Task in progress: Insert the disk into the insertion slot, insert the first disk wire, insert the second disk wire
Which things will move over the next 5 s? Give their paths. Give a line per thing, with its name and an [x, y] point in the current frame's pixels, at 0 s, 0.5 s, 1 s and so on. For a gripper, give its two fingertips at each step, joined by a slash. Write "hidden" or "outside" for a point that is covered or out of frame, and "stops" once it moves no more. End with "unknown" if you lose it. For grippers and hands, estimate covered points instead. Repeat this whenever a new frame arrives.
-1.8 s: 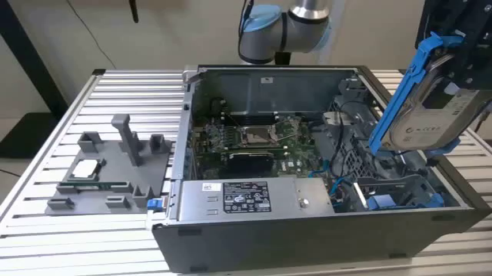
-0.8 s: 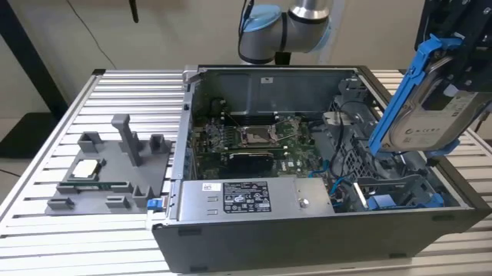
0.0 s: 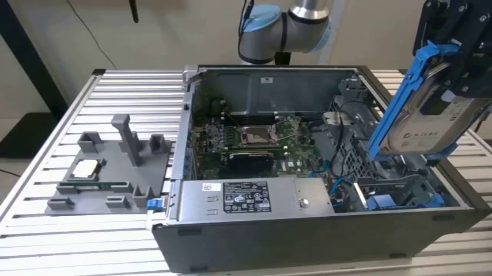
hard disk in blue caddy: [436, 106] [435, 108] [433, 111] [432, 113] [430, 116] [429, 119] [427, 122] [427, 125] [426, 127] [425, 128] [424, 131]
gripper: [418, 100]/[430, 111] [417, 102]/[428, 114] [415, 105]/[427, 117] [414, 108]/[425, 120] [413, 111]/[424, 123] [412, 114]/[423, 126] [411, 119]/[422, 131] [411, 122]/[422, 134] [411, 122]/[422, 134] [411, 122]/[422, 135] [410, 126]/[421, 139]

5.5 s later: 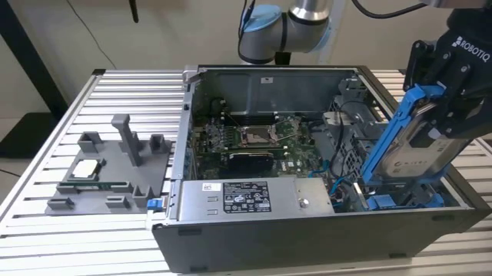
hard disk in blue caddy: [422, 136] [421, 141] [419, 147] [415, 151] [411, 156] [408, 158] [406, 160] [403, 163] [398, 173] [387, 202] [387, 202]
gripper: [409, 131]/[419, 144] [409, 137]/[420, 150] [409, 142]/[419, 154] [406, 146]/[416, 159] [403, 149]/[412, 162] [399, 150]/[409, 162] [396, 153]/[405, 165] [394, 157]/[402, 169] [392, 159]/[401, 172] [393, 152]/[405, 169] [396, 146]/[407, 163]

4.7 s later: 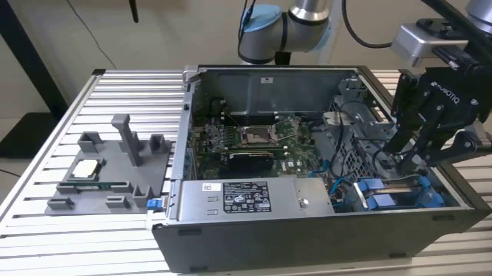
gripper: [395, 149]/[407, 166] [397, 144]/[408, 161] [399, 138]/[410, 155] [396, 135]/[406, 151] [393, 137]/[403, 153] [389, 137]/[398, 153] [389, 140]/[393, 148] [390, 141]/[392, 146] stops

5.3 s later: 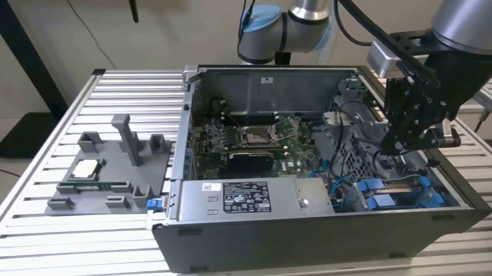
gripper: [389, 146]/[392, 151] [390, 149]/[393, 154] [395, 153]/[397, 158] [399, 158]/[403, 163] [403, 162]/[406, 167] [406, 166]/[409, 171] [408, 169]/[411, 174] [409, 172]/[412, 177] stops

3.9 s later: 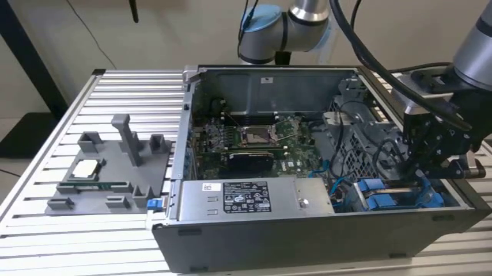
gripper: [409, 172]/[412, 177] [409, 173]/[412, 178] [409, 174]/[412, 179] [408, 175]/[411, 179] [408, 174]/[411, 179] [408, 174]/[411, 179] [406, 176]/[409, 181] [407, 171]/[413, 179] [414, 161]/[421, 170] [419, 155]/[425, 164] [422, 152]/[428, 161]

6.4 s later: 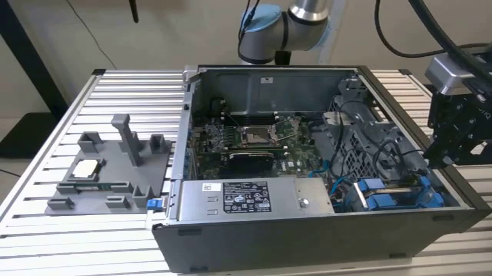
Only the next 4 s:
thin black disk cable: [406, 153] [406, 154] [404, 154] [402, 153] [399, 151] [394, 146] [387, 142] [377, 139] [373, 142]
gripper: [431, 156]/[437, 165] [432, 157]/[438, 166] [429, 159]/[435, 167] [424, 161]/[427, 165] [425, 157]/[427, 161] [427, 149]/[429, 152] [415, 144]/[417, 147] [400, 142]/[401, 145] [393, 146]/[394, 149]

